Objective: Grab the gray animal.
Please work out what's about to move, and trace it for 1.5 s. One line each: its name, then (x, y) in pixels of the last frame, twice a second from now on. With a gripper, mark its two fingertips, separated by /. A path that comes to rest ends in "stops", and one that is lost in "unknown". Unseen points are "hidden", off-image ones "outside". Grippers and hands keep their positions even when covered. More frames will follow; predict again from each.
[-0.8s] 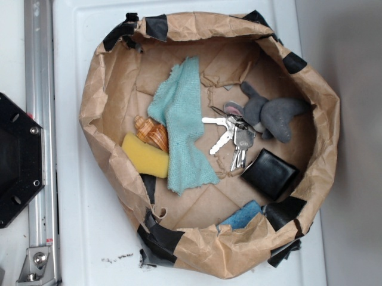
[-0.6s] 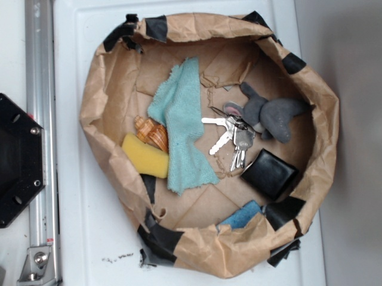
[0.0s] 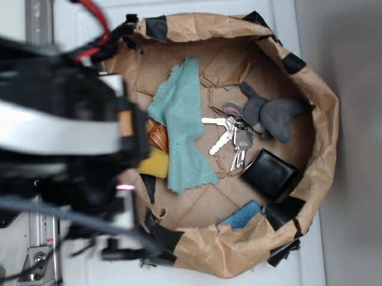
black box: (270, 174) (270, 174) (270, 173) (268, 164)
black robot gripper: (116, 85)/(127, 194) (219, 78)/(226, 173) (269, 81)/(267, 164) (284, 86)/(277, 158)

